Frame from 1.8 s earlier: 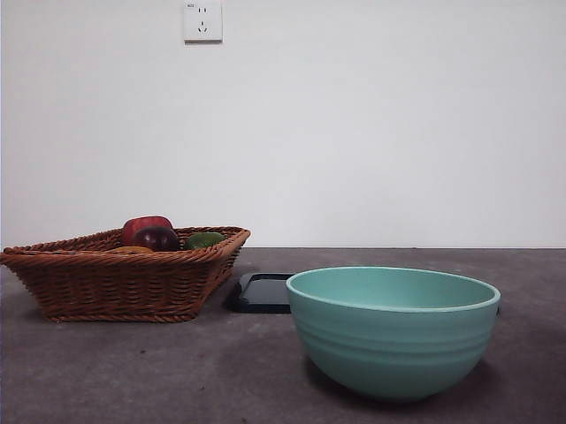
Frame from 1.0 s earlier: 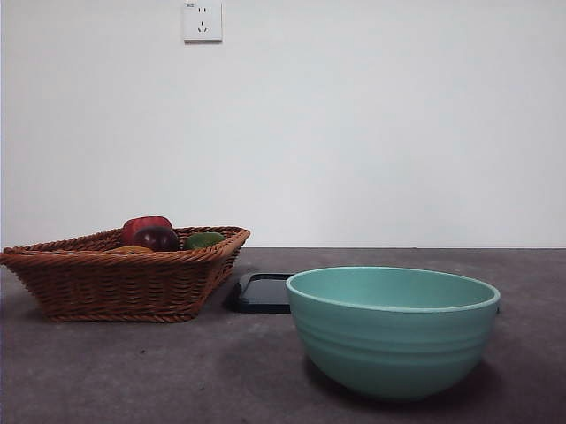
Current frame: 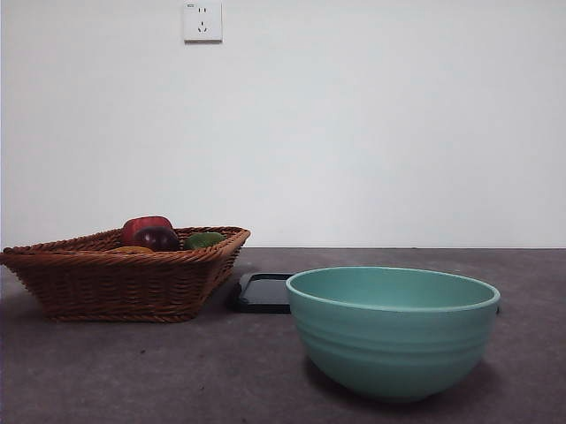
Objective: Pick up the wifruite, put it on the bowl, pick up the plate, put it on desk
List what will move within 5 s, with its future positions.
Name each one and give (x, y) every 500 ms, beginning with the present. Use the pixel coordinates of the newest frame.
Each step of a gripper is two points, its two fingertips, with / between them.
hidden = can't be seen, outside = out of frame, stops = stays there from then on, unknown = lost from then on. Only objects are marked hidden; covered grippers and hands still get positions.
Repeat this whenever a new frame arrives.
left gripper: outside outside outside outside outside outside outside (2, 102)/(86, 67) (31, 174)/(125, 148) (65, 223)/(152, 211) (96, 271)/(175, 271)

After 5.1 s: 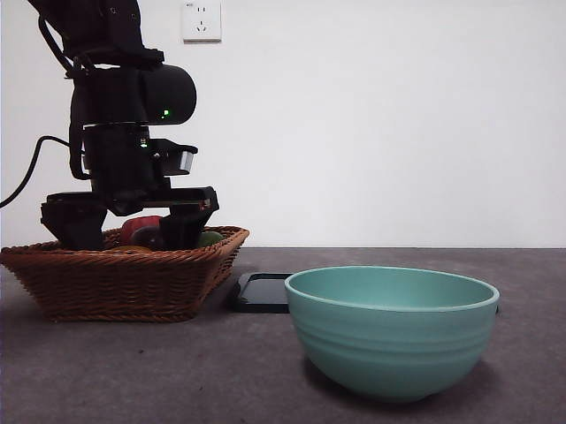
orange-brown fruit: (130, 268) (122, 235) (133, 109) (215, 16) (336, 126) (385, 278) (380, 317) (383, 326) (385, 332) stops
left gripper: (96, 276)/(175, 276) (99, 241)/(159, 246) (105, 116)/(173, 120) (196, 44)/(268, 18) (296, 148)/(397, 139) (345, 291)/(441, 304) (341, 320)/(434, 332) (342, 314)/(462, 316) (328, 219)/(464, 189) outside outside

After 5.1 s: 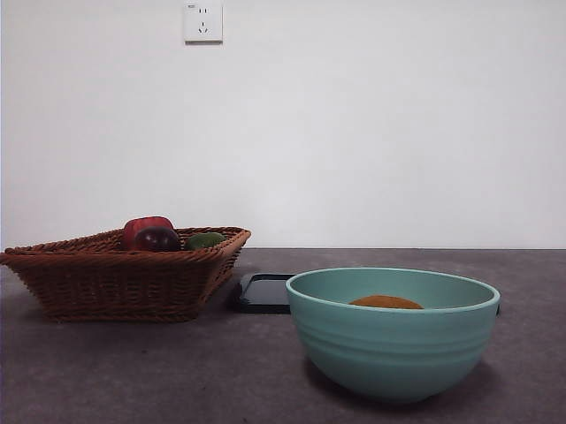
orange-brown fruit: (385, 332) (385, 332) (385, 332) (385, 332) (385, 332) (384, 332) (380, 331) (381, 311) (373, 244) hidden hidden
teal bowl: (393, 333) (393, 333) (393, 333) (393, 333) (393, 333) (393, 333) (394, 333) (396, 313) (375, 250) (354, 262) (342, 269)
right gripper: outside outside outside (461, 51)/(553, 135) (439, 203)/(544, 245) (441, 298)/(550, 304) (441, 325)/(534, 328) (457, 304)/(469, 304) (430, 236)/(446, 238) (393, 254)/(433, 262) (377, 169)/(447, 180)

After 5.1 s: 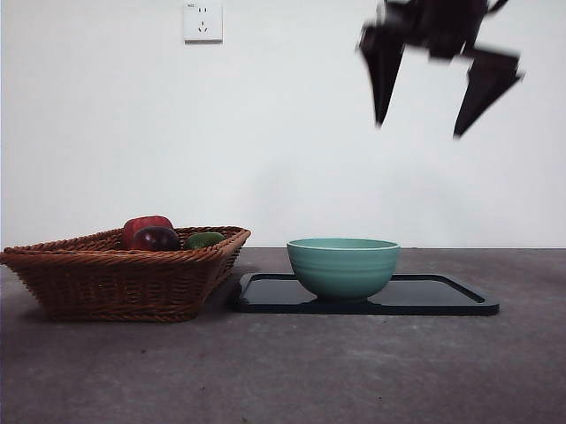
left gripper: outside outside outside outside outside (269, 100)/(362, 71) (299, 195)/(385, 190) (311, 248)/(386, 252) (313, 263)/(370, 264) (321, 239)/(365, 241) (312, 169)/(360, 172)

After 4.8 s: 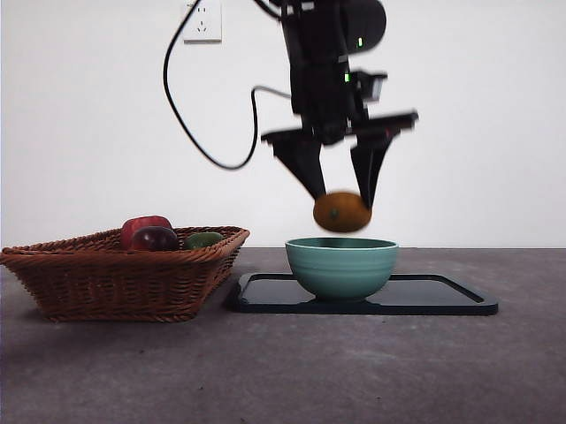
orange-brown fruit: (342, 212) (321, 130) (235, 64) (83, 163) (117, 226) (142, 266) stops
left gripper: (323, 206)/(369, 209) (299, 123)/(349, 126) (209, 51)/(267, 59) (56, 154)/(121, 160) (92, 222)/(148, 225) (113, 258)/(174, 259) (94, 163)/(179, 151) outside outside outside outside

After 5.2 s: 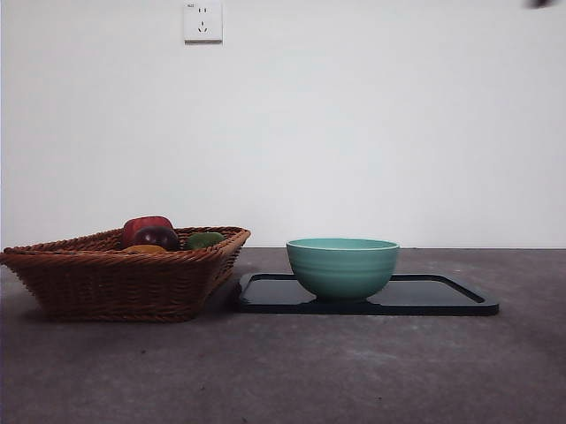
teal bowl: (342, 269) (342, 269) (342, 269) (342, 269) (354, 229) (378, 207) (394, 287) (404, 327) (403, 333) stops
right gripper: (442, 0)/(532, 6) (358, 113)/(460, 154) (343, 188)/(428, 211) (362, 250)/(412, 261) (406, 218)/(411, 219) (437, 188)/(444, 188) (456, 263)/(466, 263) (456, 261)/(500, 269) (436, 196)/(537, 218) outside outside

